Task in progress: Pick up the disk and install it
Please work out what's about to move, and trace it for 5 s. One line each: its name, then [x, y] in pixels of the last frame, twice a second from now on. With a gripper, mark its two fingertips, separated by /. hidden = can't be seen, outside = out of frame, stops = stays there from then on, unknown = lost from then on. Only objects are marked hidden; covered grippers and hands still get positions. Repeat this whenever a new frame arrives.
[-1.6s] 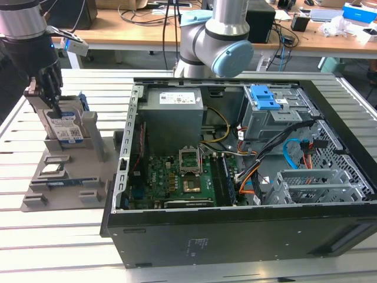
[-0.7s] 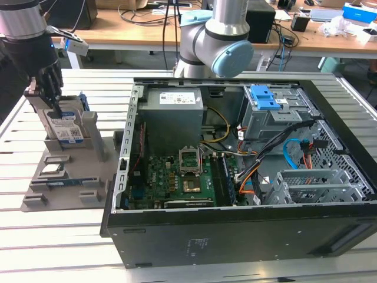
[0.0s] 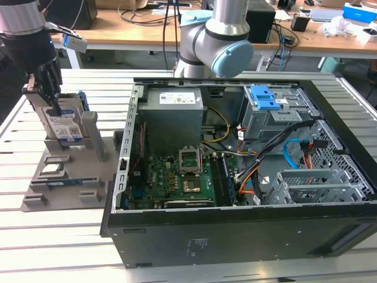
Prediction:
hard disk in blue caddy: [65, 120] [64, 116] [62, 112] [60, 108] [59, 104] [58, 101] [56, 97] [55, 92] [53, 87] [51, 83] [49, 79]
black two-finger gripper: [55, 116]/[58, 109] [53, 111]/[56, 105] [50, 106]/[54, 100] [48, 101]/[52, 95] [47, 97]/[50, 91] [45, 94]/[49, 88] [43, 90]/[47, 84] [41, 85]/[45, 79] [39, 80]/[42, 74] [36, 75]/[40, 69] [35, 70]/[39, 65]

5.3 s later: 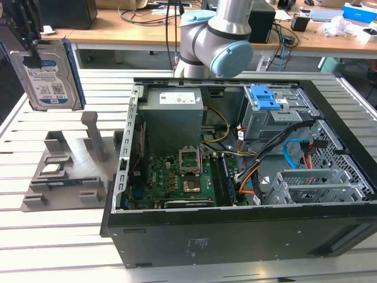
hard disk in blue caddy: [48, 77] [46, 72] [44, 67] [42, 60] [39, 54] [36, 47] [34, 41] [32, 35] [31, 31] [28, 24] [26, 18]
black two-finger gripper: [34, 68]/[38, 62] [31, 63]/[35, 58] [29, 57]/[33, 52] [26, 50]/[30, 45] [22, 43]/[27, 38] [19, 36]/[24, 31] [16, 29]/[21, 24] [13, 23]/[18, 19] [11, 18]/[16, 14] [7, 10]/[13, 6] [5, 5]/[11, 1]

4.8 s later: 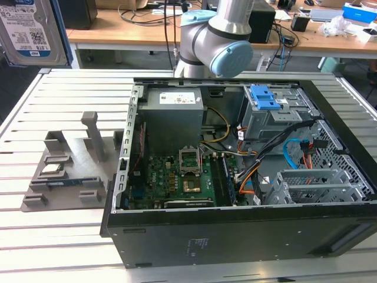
hard disk in blue caddy: [27, 20] [24, 14] [22, 8] [20, 2] [21, 1] [23, 1] [37, 1] [51, 1] [64, 1] [78, 1] [93, 1]

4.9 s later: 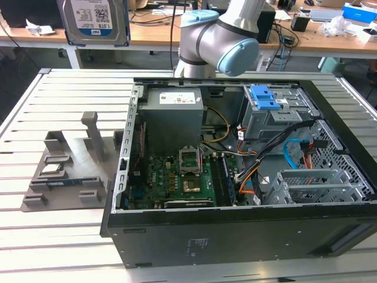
hard disk in blue caddy: [91, 1] [104, 1] [119, 1] [138, 2] [151, 2] [164, 2] [181, 2] [198, 2] [209, 2] [219, 3] [233, 3]

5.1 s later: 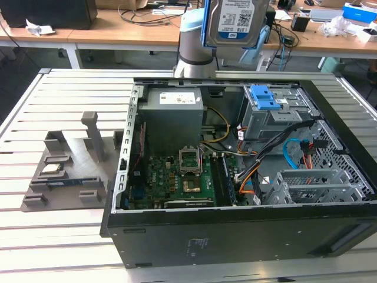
hard disk in blue caddy: [236, 4] [237, 5] [238, 6] [240, 9] [242, 11] [243, 14] [245, 17] [247, 20] [248, 23] [250, 26] [252, 29]

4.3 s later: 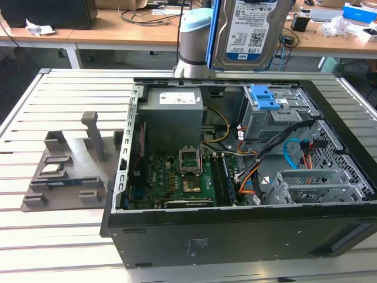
hard disk in blue caddy: [249, 25] [251, 28] [253, 31] [256, 34] [258, 37] [260, 39] [263, 42] [265, 45] [268, 49] [272, 53] [276, 56]
black two-finger gripper: [253, 3]/[250, 0] [255, 6]/[253, 2] [258, 9]/[255, 5] [260, 12]/[257, 7] [262, 15]/[259, 10] [265, 18]/[261, 12] [267, 22]/[263, 15] [270, 25]/[266, 18] [272, 29]/[268, 22] [276, 35]/[272, 27] [280, 39]/[275, 31]

